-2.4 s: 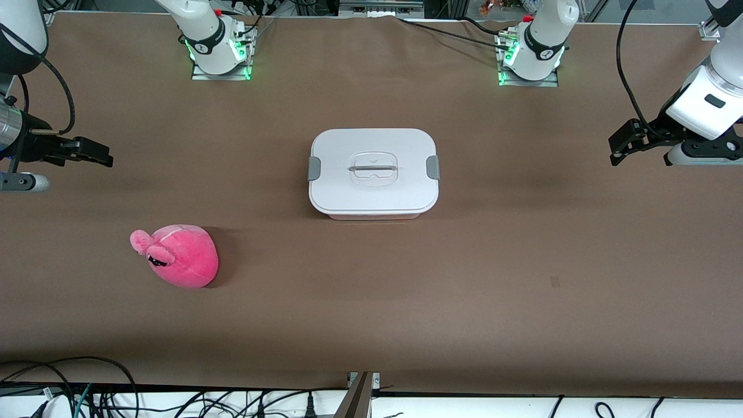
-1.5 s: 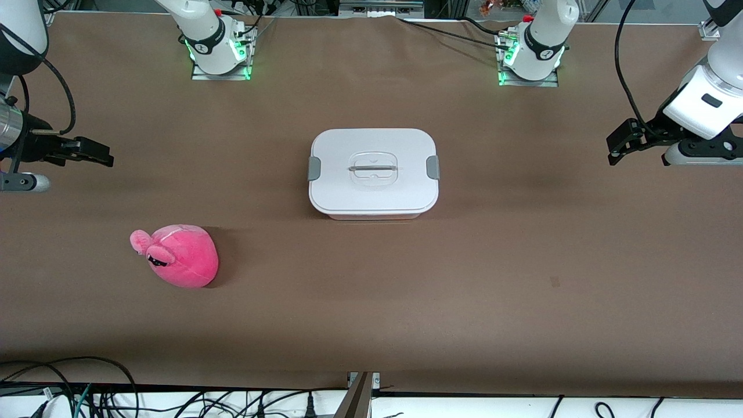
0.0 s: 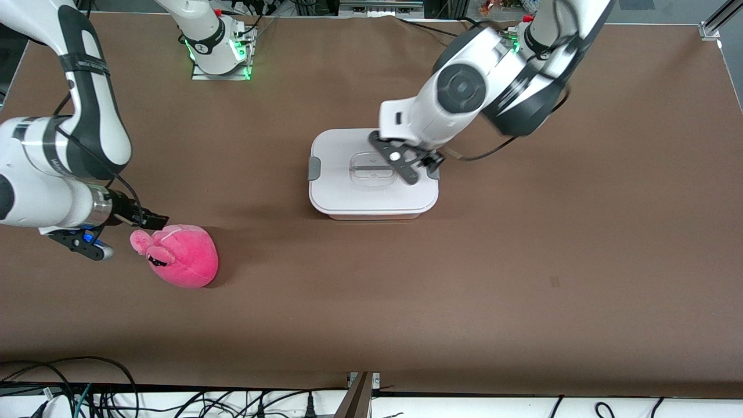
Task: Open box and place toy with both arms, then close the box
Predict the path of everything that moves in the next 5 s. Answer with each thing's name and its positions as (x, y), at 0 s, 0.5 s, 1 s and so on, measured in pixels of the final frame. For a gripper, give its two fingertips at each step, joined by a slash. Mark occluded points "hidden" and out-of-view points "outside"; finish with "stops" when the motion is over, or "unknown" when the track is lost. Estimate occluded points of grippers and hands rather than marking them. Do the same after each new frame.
pink plush toy: (179, 255) (179, 255) (179, 255) (180, 251) (183, 245) (188, 236) (214, 215) (256, 186) (285, 171) (299, 169) (330, 170)
white box lid with grey clips: (374, 171) (374, 171) (374, 171) (374, 171) (374, 171) (377, 166) (432, 171) (487, 187) (499, 193) stops
robot's left gripper: (393, 136)/(418, 164) (380, 144)/(391, 178) (373, 144)/(378, 177) (374, 158)/(376, 181) (375, 168)/(375, 175) (373, 162)/(374, 165) (431, 158)/(431, 161) (499, 183)/(499, 186) stops
robot's right gripper: (134, 204)/(164, 220) (145, 216)/(172, 233) (156, 228)/(182, 246) (166, 237)/(182, 247) (170, 240)/(177, 245) (172, 226)/(176, 227) (186, 209)/(190, 209) (237, 174)/(241, 172) (274, 155)/(277, 152) (298, 153)/(301, 150) (312, 158)/(331, 142)

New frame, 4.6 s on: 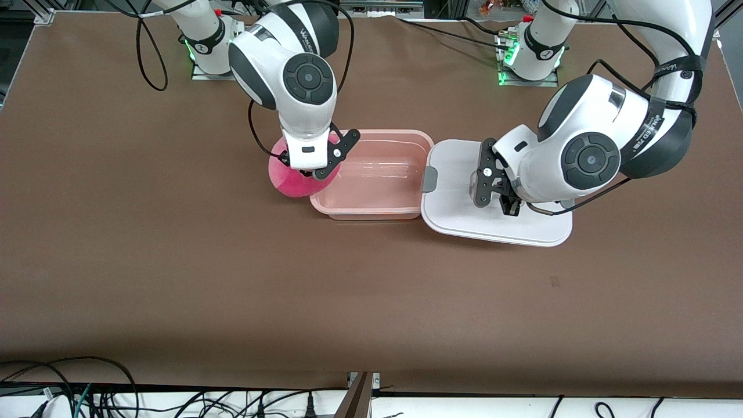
pink plush toy: (302, 168) (336, 170) (352, 180) (354, 182) hidden hidden hidden hidden hidden hidden hidden
white box lid with grey clips: (497, 193) (497, 194) (491, 191) (454, 188) (402, 178) (372, 170) stops
robot's left gripper: (501, 187)/(501, 190) (501, 187)/(501, 190) (498, 186)/(498, 189) (477, 180)/(477, 183) (390, 172)/(390, 175) (377, 166)/(377, 169) (377, 168)/(377, 170) (375, 166)/(375, 168) (377, 162)/(377, 175) (426, 149)/(435, 186) (521, 158)/(557, 187)
robot's right gripper: (300, 155)/(303, 152) (314, 154)/(336, 135) (276, 128)/(313, 106) (155, 175)/(202, 164) (94, 187)/(141, 186) (69, 178)/(111, 185) (53, 138)/(95, 144) (60, 138)/(101, 145) (62, 141)/(104, 147) stops

